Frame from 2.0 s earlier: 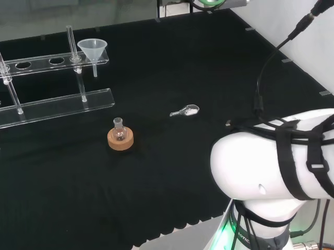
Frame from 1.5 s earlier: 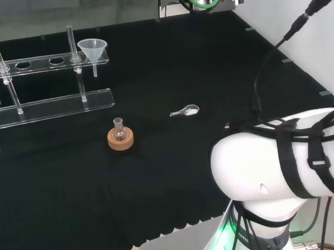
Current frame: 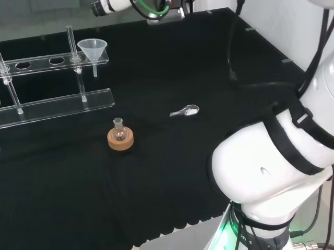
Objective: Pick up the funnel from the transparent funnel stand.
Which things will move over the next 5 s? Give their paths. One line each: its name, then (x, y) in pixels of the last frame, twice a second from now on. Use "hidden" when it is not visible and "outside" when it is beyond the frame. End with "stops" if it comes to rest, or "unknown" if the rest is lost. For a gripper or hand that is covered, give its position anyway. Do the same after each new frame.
robot's hand: outside outside outside outside (71, 3) (72, 14) (75, 23) (71, 26) (70, 32) (78, 34) (78, 36)

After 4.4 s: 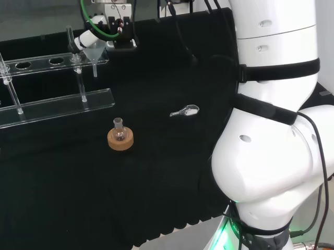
translucent plastic funnel: (93, 52) (93, 52) (93, 52) (93, 52) (93, 52) (93, 52) (93, 52) (93, 51) (93, 49) (92, 44) (93, 38)
robot's hand: (76, 34) (79, 34) (77, 41) (77, 38) (83, 40) (81, 40) (85, 45) (88, 49) (88, 48) (85, 41) (86, 36)

